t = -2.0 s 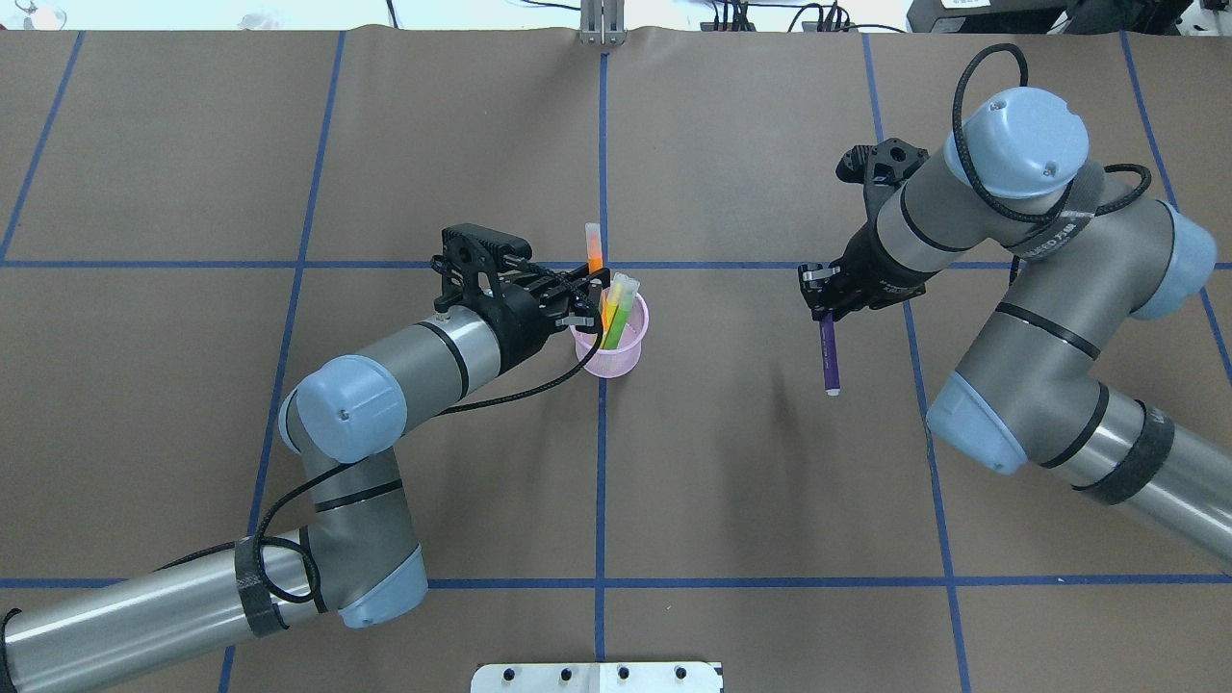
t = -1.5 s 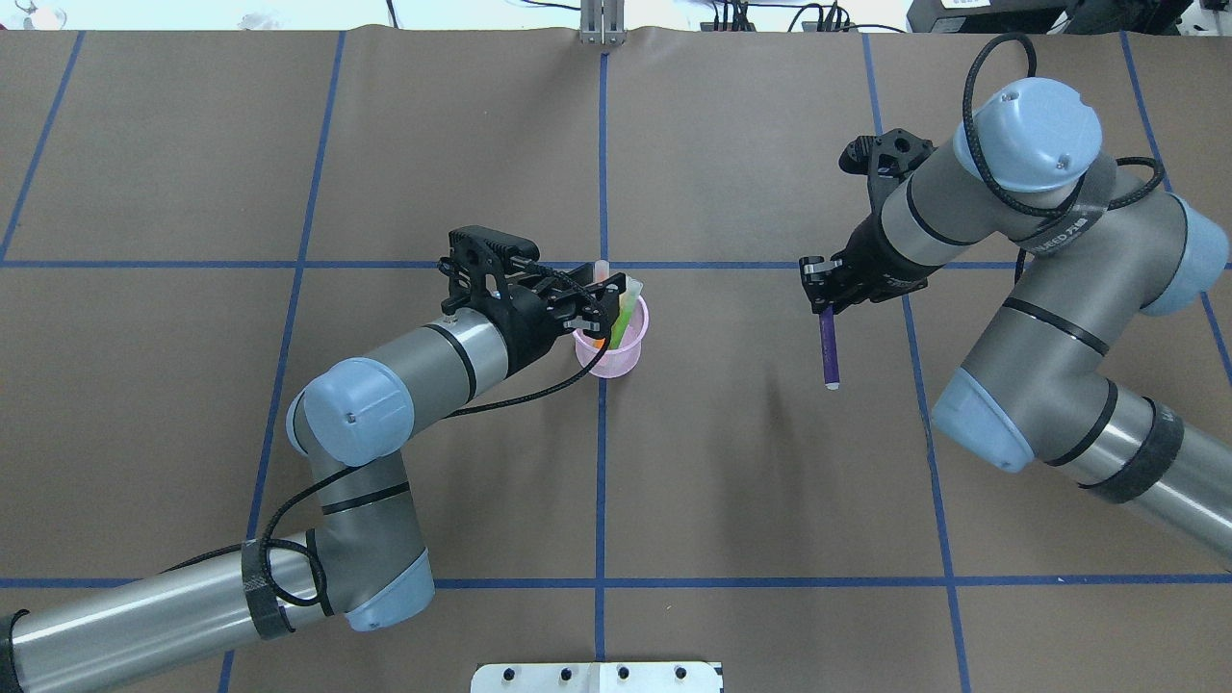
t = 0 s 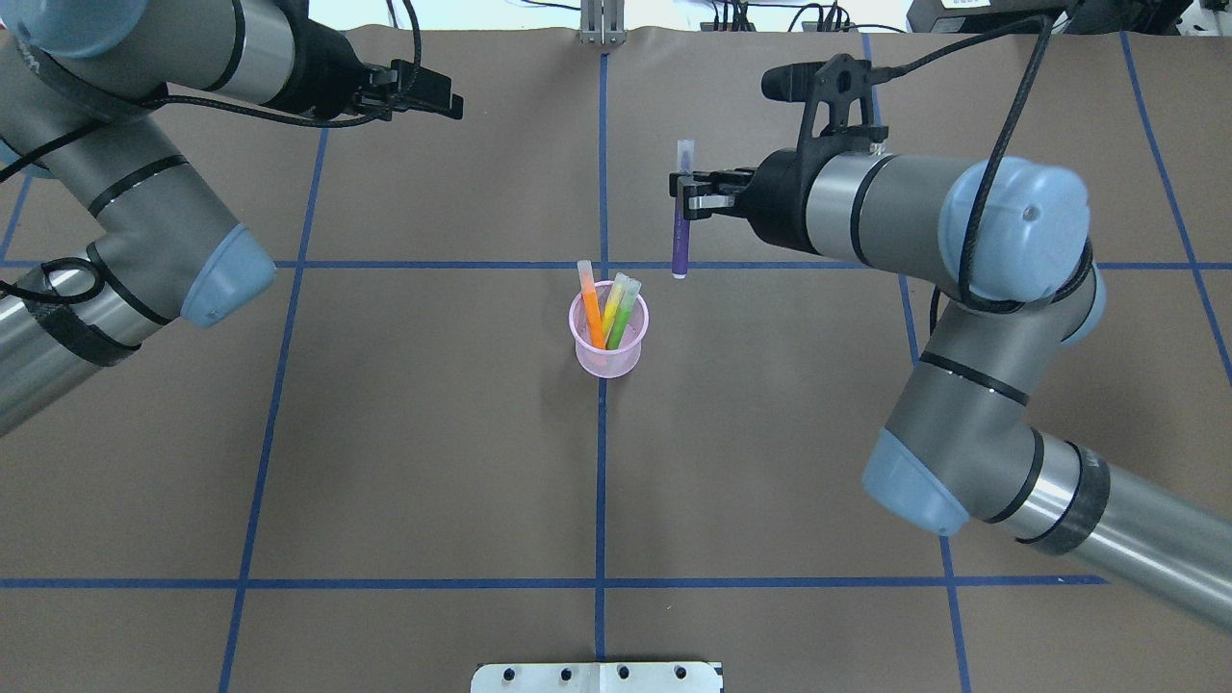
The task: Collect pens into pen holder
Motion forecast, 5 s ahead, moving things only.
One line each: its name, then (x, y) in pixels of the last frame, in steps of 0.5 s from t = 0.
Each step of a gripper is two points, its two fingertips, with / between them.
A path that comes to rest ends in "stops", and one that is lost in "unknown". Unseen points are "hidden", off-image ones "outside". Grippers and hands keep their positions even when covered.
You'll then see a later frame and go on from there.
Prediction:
purple highlighter pen: (681, 210) (634, 248) (615, 270) (610, 283) (606, 297) (604, 317) stops
robot's left gripper: (394, 113)/(458, 111) (354, 117)/(418, 115) (350, 120)/(413, 118) (347, 124)/(410, 123) (346, 126)/(409, 126) (345, 126)/(407, 126) (251, 73)/(315, 70) (69, 40)/(142, 45) outside outside outside
robot's right gripper: (672, 186)/(685, 184) (612, 232)/(626, 230) (607, 255)/(621, 251) (607, 266)/(620, 262) (592, 271)/(606, 268) (562, 277)/(619, 263) (543, 255)/(620, 245) (724, 192)/(806, 199) (964, 190)/(1044, 197) (1068, 235)/(1150, 238) (1172, 220)/outside

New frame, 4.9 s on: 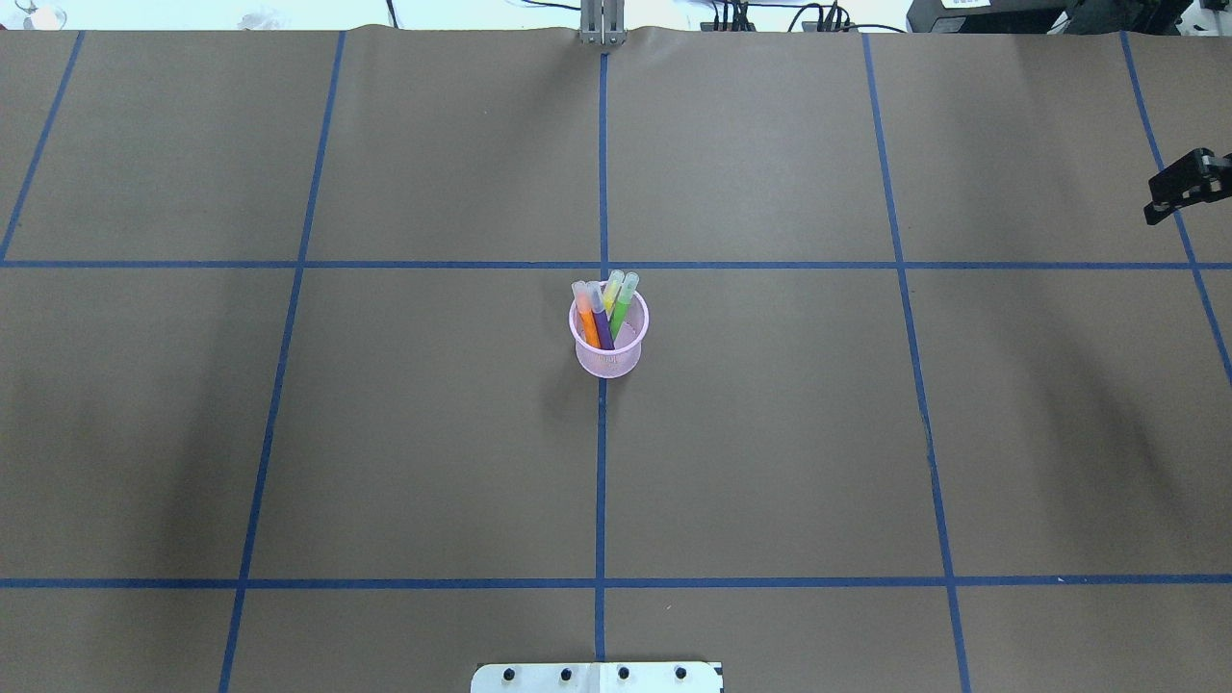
robot's right gripper: (1139, 225)/(1221, 227) outside outside outside outside outside outside stops

